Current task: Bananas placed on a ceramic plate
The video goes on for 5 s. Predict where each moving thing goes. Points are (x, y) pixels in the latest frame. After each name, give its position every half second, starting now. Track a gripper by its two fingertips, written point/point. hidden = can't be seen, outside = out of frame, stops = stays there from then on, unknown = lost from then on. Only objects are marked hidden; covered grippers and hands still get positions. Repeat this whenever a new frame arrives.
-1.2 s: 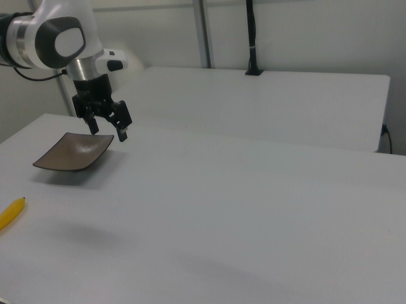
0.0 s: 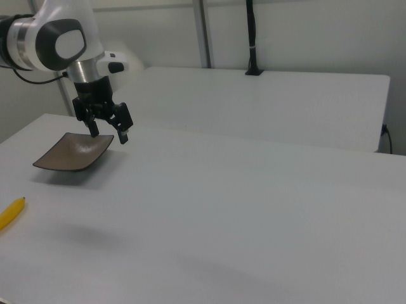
yellow banana: (5, 218) (5, 218) (5, 218) (5, 218) (5, 218) (5, 218) (4, 218) (4, 218) (11, 202) (22, 180) (33, 158)
black gripper: (95, 136)/(124, 143) (84, 143)/(113, 150) (56, 148)/(85, 155) (26, 158)/(55, 165) (7, 175)/(32, 182) (0, 195)/(20, 203) (0, 204)/(17, 211) (0, 213)/(14, 219) (9, 199)/(21, 204) (22, 175)/(33, 181) (35, 152)/(45, 157)

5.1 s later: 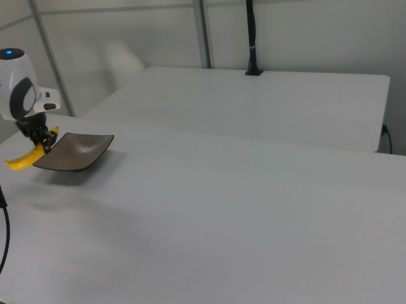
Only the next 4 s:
yellow banana: (36, 153) (60, 153) (83, 153) stops
black gripper: (38, 146)/(48, 152) (54, 140)/(70, 147) (69, 135)/(92, 143) (74, 139)/(96, 148) (80, 147)/(104, 155) (88, 155)/(115, 159) (92, 152)/(119, 158) (96, 149)/(124, 157) (98, 148)/(127, 156)

